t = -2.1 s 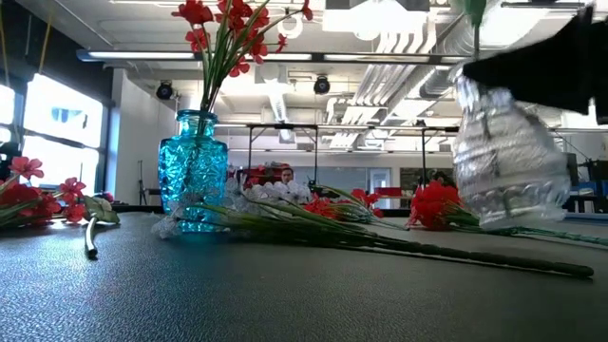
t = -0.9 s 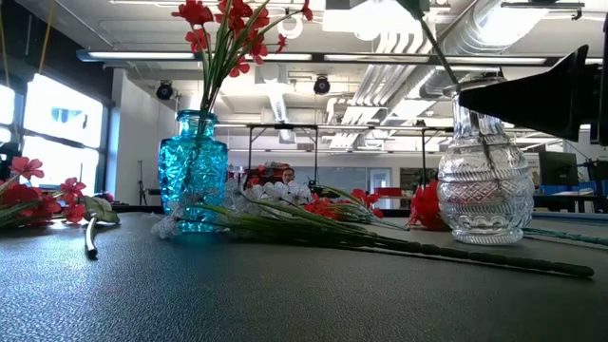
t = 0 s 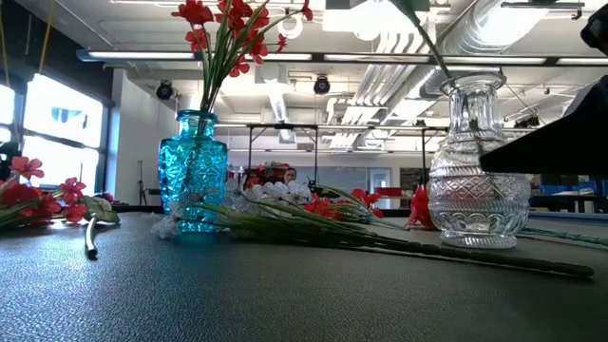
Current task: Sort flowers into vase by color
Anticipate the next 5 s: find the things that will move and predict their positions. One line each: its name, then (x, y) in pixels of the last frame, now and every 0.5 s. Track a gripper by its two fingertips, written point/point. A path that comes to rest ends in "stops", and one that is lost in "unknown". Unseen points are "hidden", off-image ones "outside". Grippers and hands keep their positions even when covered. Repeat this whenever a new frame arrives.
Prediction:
clear glass vase: (477, 164) (428, 171) (413, 173) stops
single flower stem with dark leaves: (447, 73) (401, 77) (384, 81) stops
right gripper: (480, 162)/(496, 165) (426, 188)/(440, 190) (440, 222)/(447, 219) (490, 132)/(486, 136) (479, 54)/(469, 134) outside outside (535, 215)/(547, 213) (504, 234)/(514, 234) (500, 212)/(509, 213) (495, 190)/(504, 192)

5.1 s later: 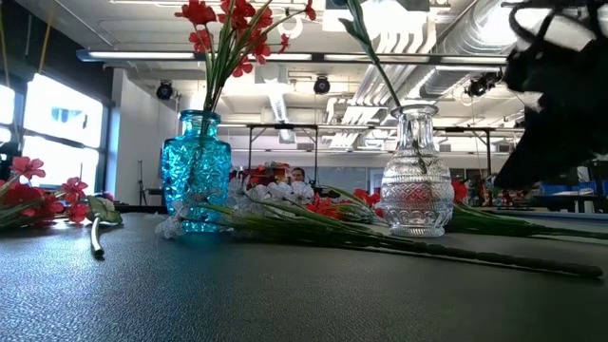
red flower bunch: (489, 219) (489, 219) (506, 157) hidden hidden hidden hidden hidden (333, 9) (329, 13) (239, 24)
right gripper: (494, 184)/(503, 186) (497, 230)/(507, 228) (491, 166)/(501, 168) outside outside outside outside outside outside outside outside

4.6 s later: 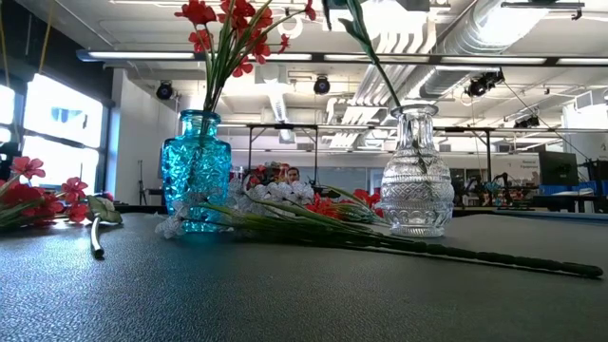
red flower bunch: (327, 14) (225, 25) (140, 38) (165, 47) (195, 53) (195, 58) (199, 71) (200, 79) (199, 84) stops
left gripper: outside outside outside outside (209, 0)/(203, 0) (213, 5)/(206, 5) (224, 24)/(216, 27) (212, 22)/(203, 38) (177, 10)/(163, 34) (105, 9)/(80, 9) outside

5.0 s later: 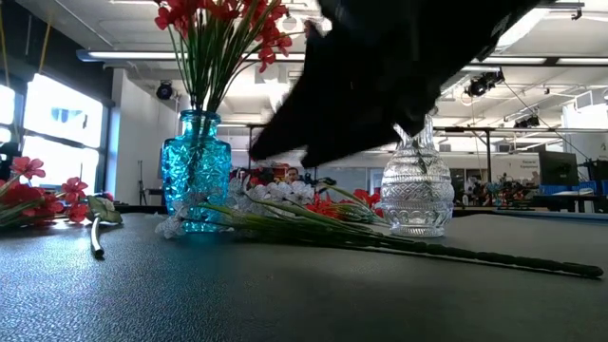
white flower bunch: (338, 229) (360, 230) (382, 231) (404, 232) (387, 226) hidden hidden hidden hidden hidden hidden
right gripper: (251, 156)/(303, 164) (328, 194)/(361, 197) (405, 233)/(419, 229) (483, 272)/(477, 261) (467, 265)/(460, 253) outside outside outside outside outside outside

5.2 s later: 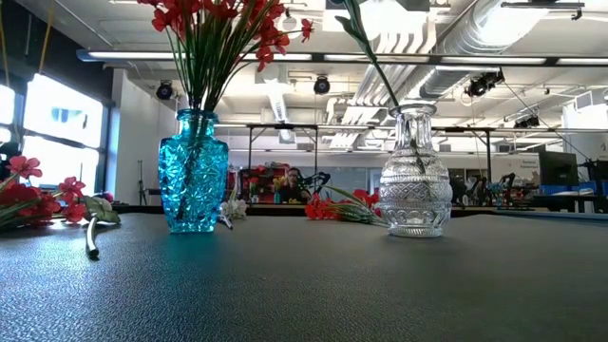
white flower bunch: hidden hidden hidden hidden hidden (396, 42) (415, 43) (420, 66) (407, 81) (400, 84) (400, 84)
left gripper: outside outside outside outside outside (179, 21)/(169, 34) (141, 11)/(65, 9) (140, 11)/(63, 9) outside outside outside
right gripper: outside outside outside outside outside outside outside (400, 21)/(412, 25) (437, 0)/(450, 40) (475, 0)/(484, 34) (427, 7)/(440, 66)

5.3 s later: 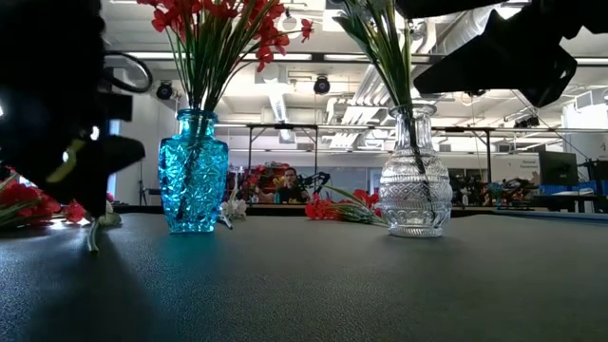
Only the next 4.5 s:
white rose with broad leaves: (97, 219) (87, 225) (76, 216) (90, 141) hidden hidden hidden (9, 19) hidden hidden
left gripper: (99, 217)/(143, 150) (110, 226)/(155, 162) (55, 226)/(115, 162) (63, 143)/(69, 140) outside outside outside outside outside outside
right gripper: (399, 11)/(414, 85) (399, 0)/(412, 76) (463, 1)/(475, 3) (466, 25)/(477, 28) (432, 11)/(442, 14) (404, 0)/(414, 2) outside outside outside outside

